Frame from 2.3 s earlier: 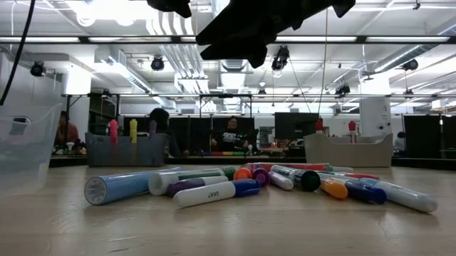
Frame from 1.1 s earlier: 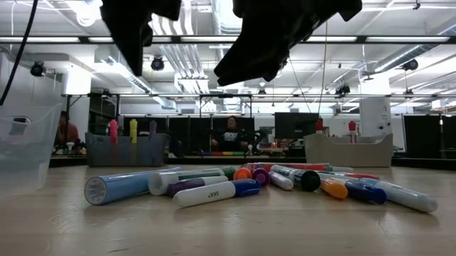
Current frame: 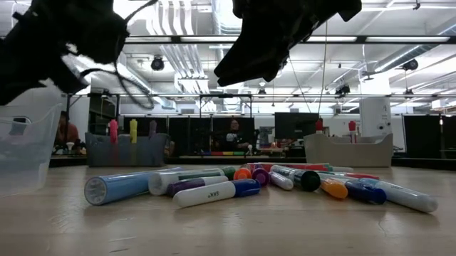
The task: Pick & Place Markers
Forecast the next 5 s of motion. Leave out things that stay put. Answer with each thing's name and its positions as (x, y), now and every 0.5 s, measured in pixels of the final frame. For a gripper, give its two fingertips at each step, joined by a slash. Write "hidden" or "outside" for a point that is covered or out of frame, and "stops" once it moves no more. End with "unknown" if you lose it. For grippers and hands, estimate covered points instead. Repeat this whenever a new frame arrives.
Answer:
robot's left gripper: outside outside outside outside (99, 75)/(99, 75) (131, 35)/(131, 35) outside outside outside outside outside
robot's right gripper: (216, 76)/(219, 85) (216, 76)/(220, 85) (216, 76)/(220, 85) (208, 63)/(211, 74) (192, 38)/(196, 50) (192, 39)/(192, 39) (188, 29)/(188, 29) (183, 28)/(183, 28) (175, 66)/(175, 66) (175, 63)/(175, 63) (179, 69)/(179, 70)

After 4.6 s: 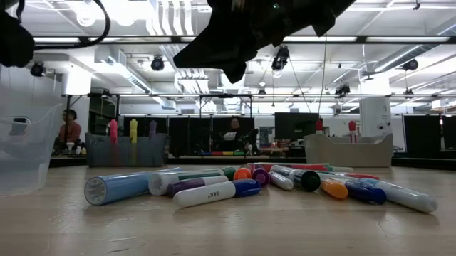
clear plastic caddy: (16, 149) (16, 149) (13, 146) (2, 131) hidden hidden hidden hidden hidden hidden (6, 146)

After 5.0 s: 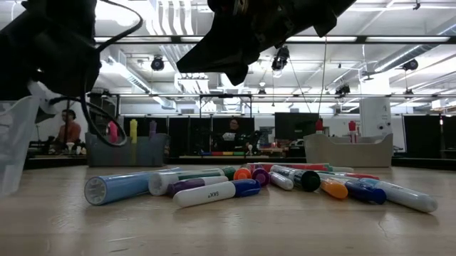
yellow highlighter: hidden hidden hidden hidden hidden hidden hidden hidden (77, 176) (141, 173) (142, 173)
robot's left gripper: outside outside outside outside outside outside outside outside (18, 121)/(18, 121) (121, 92)/(121, 92) (176, 11)/outside
robot's right gripper: (178, 68)/(178, 68) (179, 69)/(179, 69) (179, 69)/(179, 70) (179, 69)/(179, 70) (179, 69)/(179, 70) (179, 69)/(179, 69) (179, 69)/(179, 69) (179, 70)/(179, 70) (190, 69)/(190, 69) (211, 86)/(211, 87) (198, 68)/(194, 69)

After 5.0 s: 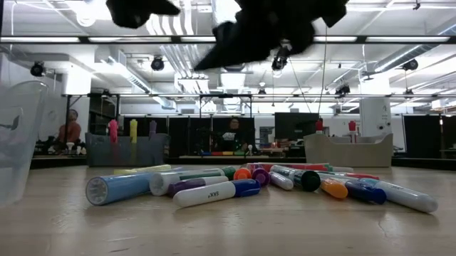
yellow highlighter: (142, 173) (146, 172) (149, 172) (143, 172) (134, 173) (129, 173) (125, 173) (130, 149) (135, 120) (128, 90) (118, 61)
robot's left gripper: (176, 11)/outside outside outside outside outside outside outside outside outside outside outside
robot's right gripper: (198, 68)/(194, 69) (194, 64)/(188, 63) (185, 71)/(176, 66) (179, 131)/(163, 124) (151, 154)/(135, 145) (166, 180)/(150, 171) (166, 182)/(159, 179) (166, 160)/(164, 159) (168, 128)/(167, 128) (147, 96)/(148, 97) (135, 70)/(137, 71)

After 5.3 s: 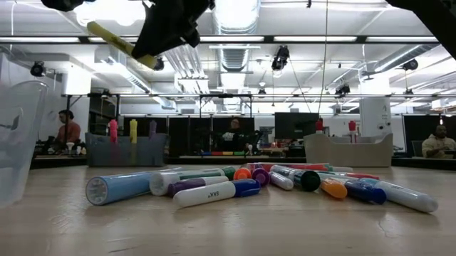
yellow highlighter: (123, 46) (122, 26) (120, 20) (118, 14) (118, 13) (118, 13) (118, 12) (120, 15) (121, 22) (116, 45) (114, 63)
robot's left gripper: outside (99, 8)/outside (102, 9)/outside (104, 10)/outside (103, 4)/outside (104, 1)/outside (103, 1)/outside outside (104, 5)/outside (110, 26)/(111, 21) (104, 47)/(108, 45)
robot's right gripper: (137, 55)/(140, 57) (139, 37)/(141, 39) (134, 28)/(137, 30) (133, 27)/(136, 29) (132, 25)/(135, 27) (131, 25)/(134, 27) (131, 25)/(134, 27) (127, 29)/(137, 34) (148, 57)/(159, 61) (166, 97)/(176, 97) (135, 36)/(147, 44)

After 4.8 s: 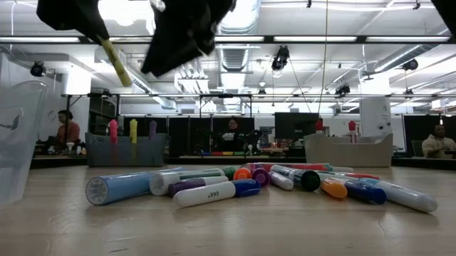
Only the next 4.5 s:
yellow highlighter: (114, 58) (113, 70) (115, 102) (125, 115) (130, 123) (122, 129) (120, 133) (119, 137) (117, 139) (116, 140)
robot's left gripper: (105, 42)/(108, 39) (109, 56)/(113, 55) (113, 84)/(117, 84) (122, 99)/(127, 99) (128, 107)/(132, 107) (120, 113)/(124, 113) (115, 122)/(120, 122) (116, 124)/(120, 124) (115, 124)/(120, 124) (112, 126)/(117, 126)
robot's right gripper: (145, 72)/(156, 75) outside/(157, 0) outside outside outside outside outside stops

